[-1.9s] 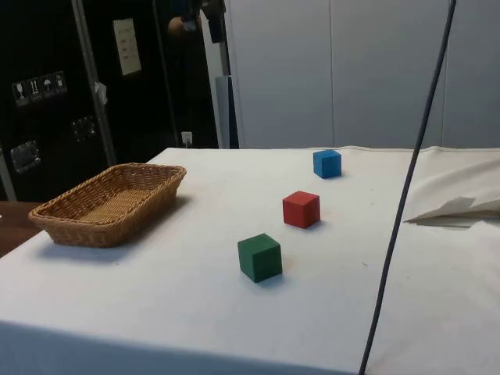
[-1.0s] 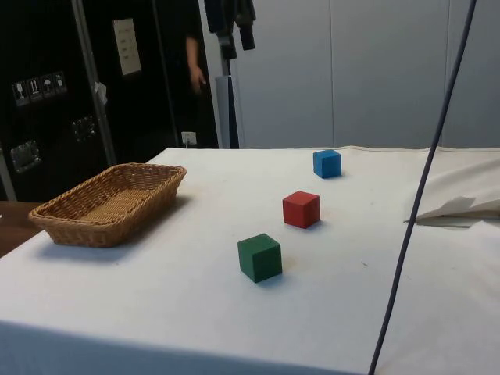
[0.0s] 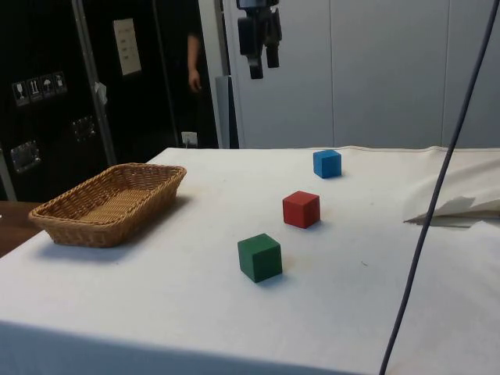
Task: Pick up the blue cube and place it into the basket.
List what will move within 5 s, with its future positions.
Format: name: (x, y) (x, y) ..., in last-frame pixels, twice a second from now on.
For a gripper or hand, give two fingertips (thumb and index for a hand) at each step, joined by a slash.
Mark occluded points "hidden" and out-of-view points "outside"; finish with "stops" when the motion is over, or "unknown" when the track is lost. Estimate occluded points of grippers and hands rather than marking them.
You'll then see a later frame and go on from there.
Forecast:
robot gripper: (257, 78)/(273, 66) (270, 86)/(286, 73) (280, 96)/(296, 80) (282, 106)/(301, 89) (280, 115)/(302, 97) (283, 122)/(308, 105) (292, 126)/(318, 108) (302, 130)/(329, 113) (301, 142)/(330, 126) (304, 150)/(334, 134) (309, 154)/(340, 139)
human hand: (201, 88)/(196, 93) (198, 90)/(193, 94) (196, 91)/(191, 95) (195, 90)/(191, 95) (192, 92)/(189, 98) (181, 93)/(179, 98) (168, 90)/(166, 96) (159, 91)/(157, 97) (163, 91)/(163, 98) (176, 88)/(175, 96) (189, 87)/(187, 95)

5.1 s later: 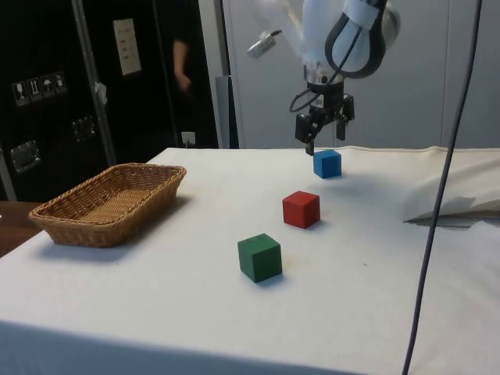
blue cube: (327, 164) (327, 164) (329, 164) (330, 164) (330, 164) (330, 164) (330, 164) (330, 163) (323, 157) (308, 146) (291, 134)
robot gripper: (310, 155)/(341, 140) (311, 155)/(342, 141) (315, 161)/(348, 146) (316, 165)/(350, 153) (315, 166)/(351, 155) (315, 168)/(350, 157) (311, 170)/(346, 160) (316, 173)/(342, 162) (311, 167)/(334, 156) (296, 156)/(319, 145) (280, 144)/(301, 133)
human hand: (191, 87)/(190, 95) (196, 89)/(194, 97) (197, 89)/(195, 97) (199, 89)/(196, 97) (196, 85)/(194, 92) (183, 80)/(181, 88) (162, 84)/(159, 91) (146, 91)/(142, 98) (152, 92)/(148, 101) (179, 85)/(175, 93) (197, 79)/(193, 87)

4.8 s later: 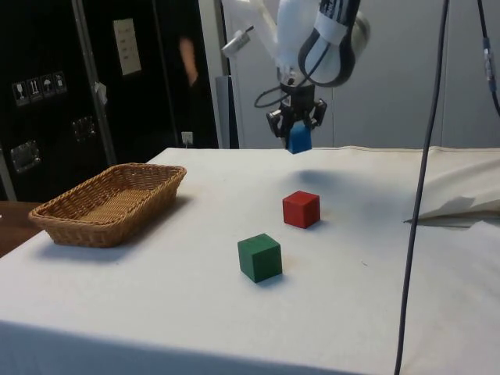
blue cube: (298, 139) (280, 127) (262, 114) (245, 110) (230, 109) (217, 111) (204, 114) (189, 117) (170, 127) (151, 136) (132, 146)
robot gripper: (287, 148)/(309, 138) (269, 137)/(291, 126) (251, 124)/(272, 114) (234, 120)/(255, 109) (218, 118)/(240, 108) (205, 121)/(227, 111) (191, 124)/(214, 113) (176, 128)/(199, 117) (156, 137)/(180, 125) (136, 146)/(161, 134) (117, 156)/(143, 145)

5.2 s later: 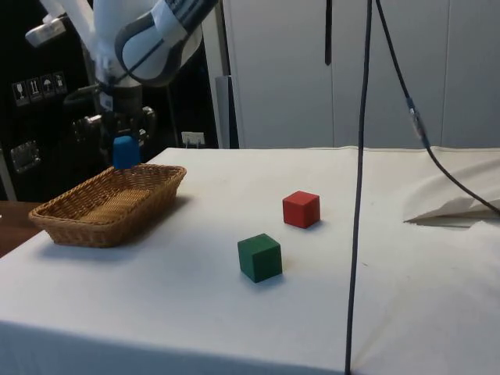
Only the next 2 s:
blue cube: (125, 152) (120, 177) (120, 191) (119, 196) (119, 198)
robot gripper: (110, 163)/(136, 151) (105, 187)/(131, 174) (105, 200)/(131, 187) (95, 193)/(135, 183) (91, 173)/(138, 166)

